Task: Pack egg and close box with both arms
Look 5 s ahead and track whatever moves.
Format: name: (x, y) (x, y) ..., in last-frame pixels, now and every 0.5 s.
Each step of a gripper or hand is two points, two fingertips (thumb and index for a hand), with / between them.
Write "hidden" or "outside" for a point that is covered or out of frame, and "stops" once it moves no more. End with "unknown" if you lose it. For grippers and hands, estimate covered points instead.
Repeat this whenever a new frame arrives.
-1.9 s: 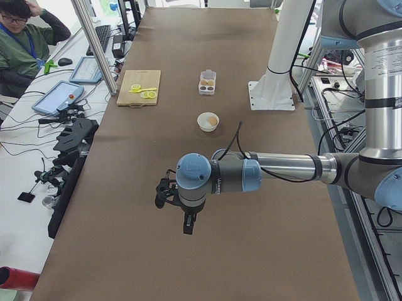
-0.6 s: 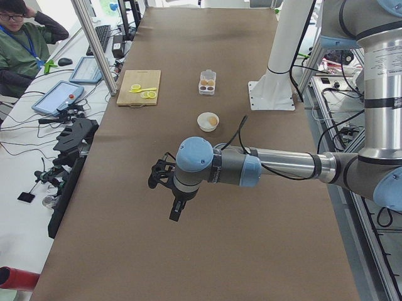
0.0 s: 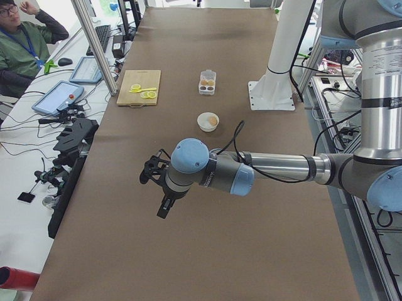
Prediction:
human hand on the right: (21, 9)/(19, 6) (24, 11)/(19, 7) (28, 7)/(24, 4) (33, 3)/(29, 0) (58, 11)/(58, 9) (84, 20)/(87, 18) (97, 24)/(101, 22) stops
robot's left gripper: (163, 212)/(175, 190) (158, 194)/(172, 174) (160, 180)/(172, 161) (172, 159)/(180, 141) (184, 136)/(190, 119) (190, 123)/(197, 108) (197, 115)/(204, 101) (201, 118)/(207, 107) (203, 121)/(208, 111) (207, 122)/(212, 113) (208, 124)/(213, 115)
robot's right gripper: (201, 8)/(198, 3) (200, 11)/(196, 6) (197, 18)/(195, 14) (199, 30)/(198, 26) (202, 40)/(203, 35) (207, 52)/(208, 47) (211, 57)/(211, 54) (210, 61)/(211, 59) stops

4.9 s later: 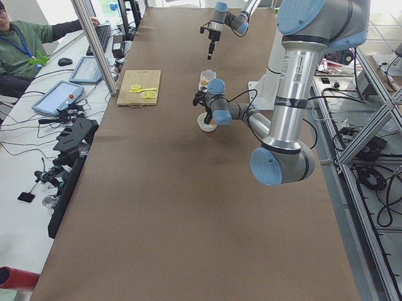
brown egg: (212, 122) hidden hidden hidden hidden hidden hidden hidden hidden (210, 84) (209, 83)
robot's left gripper: (208, 123)/(213, 115) (208, 126)/(212, 117) (207, 128)/(212, 120) (208, 127)/(212, 120) (208, 125)/(211, 119) (208, 120)/(211, 114) (205, 109)/(208, 103) (198, 96)/(201, 89) (200, 88)/(203, 82) (208, 88)/(212, 82) (208, 80)/(212, 75)

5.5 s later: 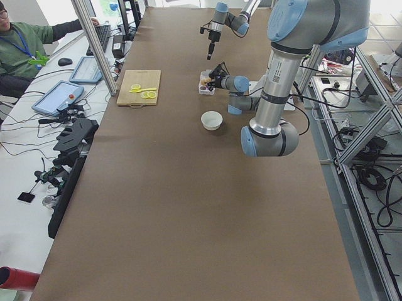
robot's left gripper: (205, 83)/(210, 78) (204, 85)/(208, 80) (204, 86)/(208, 81) (206, 86)/(210, 81) (207, 85)/(211, 80) (207, 84)/(212, 79) (206, 85)/(214, 75) (203, 82)/(210, 74) (200, 81)/(200, 81) (204, 90)/(204, 90) (204, 94)/(204, 94)

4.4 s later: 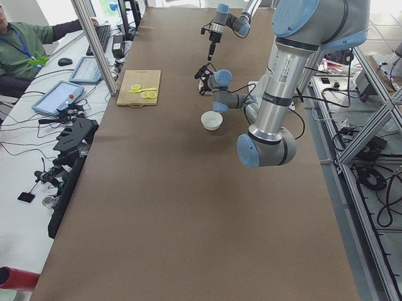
robot's right gripper: (211, 62)/(211, 60) (211, 63)/(211, 61) (212, 63)/(213, 62) (214, 63)/(214, 64) (213, 66)/(214, 66) (212, 67)/(213, 68) (211, 69)/(212, 69) stops

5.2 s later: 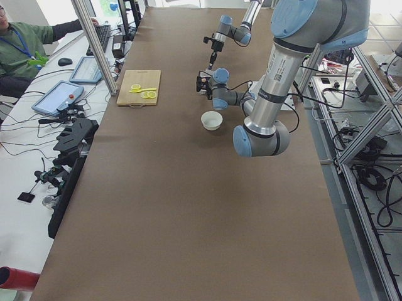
robot's right gripper: (211, 71)/(211, 71) (211, 69)/(211, 69) (210, 67)/(210, 67) (211, 65)/(211, 65) (210, 63)/(210, 63) (211, 62)/(211, 62) (211, 62)/(211, 62) (211, 62)/(211, 62) (211, 63)/(211, 63) stops

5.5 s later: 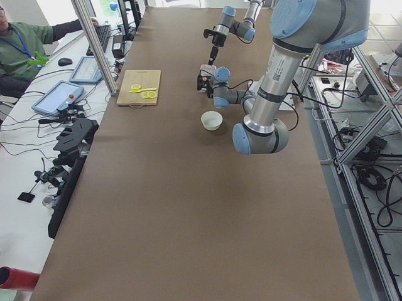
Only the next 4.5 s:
human hand on the right: (95, 24)/(98, 25) (95, 24)/(98, 25) (95, 24)/(98, 25) (95, 24)/(98, 25) (95, 24)/(98, 25) (91, 22)/(94, 22) (86, 20)/(89, 18) outside outside outside
robot's left gripper: (207, 92)/(207, 92) (207, 90)/(207, 90) (206, 87)/(206, 87) (203, 86)/(203, 86) (199, 88)/(199, 88) (199, 89)/(199, 89) (200, 89)/(200, 89) (199, 91)/(199, 84) (195, 92)/(195, 78) (184, 104)/(186, 91)
robot's right gripper: (211, 66)/(211, 67) (211, 67)/(212, 68) (212, 68)/(213, 69) (215, 71)/(215, 72) (215, 70)/(215, 71) (210, 64)/(210, 65) (208, 57)/(208, 58) (204, 47)/(204, 49) (199, 35)/(199, 35) (197, 21)/(196, 18)

